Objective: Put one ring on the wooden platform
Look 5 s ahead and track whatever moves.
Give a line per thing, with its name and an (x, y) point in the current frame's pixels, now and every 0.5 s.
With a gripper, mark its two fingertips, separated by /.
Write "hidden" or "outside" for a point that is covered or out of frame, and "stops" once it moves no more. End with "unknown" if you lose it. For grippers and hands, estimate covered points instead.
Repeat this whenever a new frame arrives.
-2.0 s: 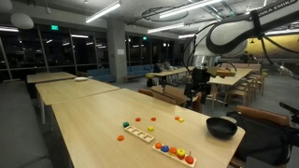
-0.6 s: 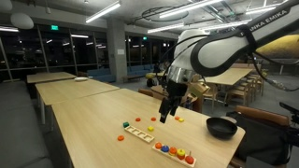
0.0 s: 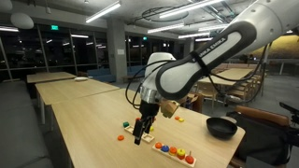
orange ring: (121, 138) (121, 138) (121, 138) (121, 138) (121, 138) (121, 138) (121, 138) (122, 137) (127, 131) (132, 124) (138, 116)
gripper: (146, 133)/(137, 143) (135, 147)/(127, 158) (127, 144)/(119, 154) (123, 137)/(115, 146) (123, 134)/(115, 143) (124, 134)/(116, 143) (125, 133)/(118, 142) (124, 135)/(120, 139) (129, 134)/(126, 138) (134, 123)/(131, 126) (139, 115)/(136, 118)

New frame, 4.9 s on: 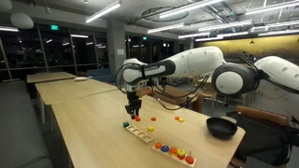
orange ring: (135, 117) (144, 115) (152, 117) (161, 126) (170, 140) (168, 146) (167, 146) (166, 147) stops
gripper: (138, 116)/(134, 119) (146, 114)/(142, 117) (154, 117)/(150, 119) (163, 125)/(159, 128) (172, 139)/(169, 143) (169, 144)/(166, 149) (168, 144)/(165, 149) (168, 146)/(165, 150) (167, 144)/(164, 148) (166, 143)/(163, 147) (167, 142)/(163, 146)

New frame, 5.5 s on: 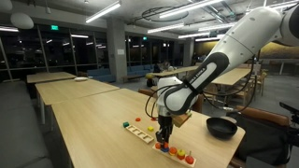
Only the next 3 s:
gripper: (166, 144)/(163, 147) (167, 144)/(163, 148) (170, 146)/(166, 150) (171, 142)/(164, 149) (174, 122)/(166, 130) (191, 100)/(185, 106) (210, 90)/(206, 94)

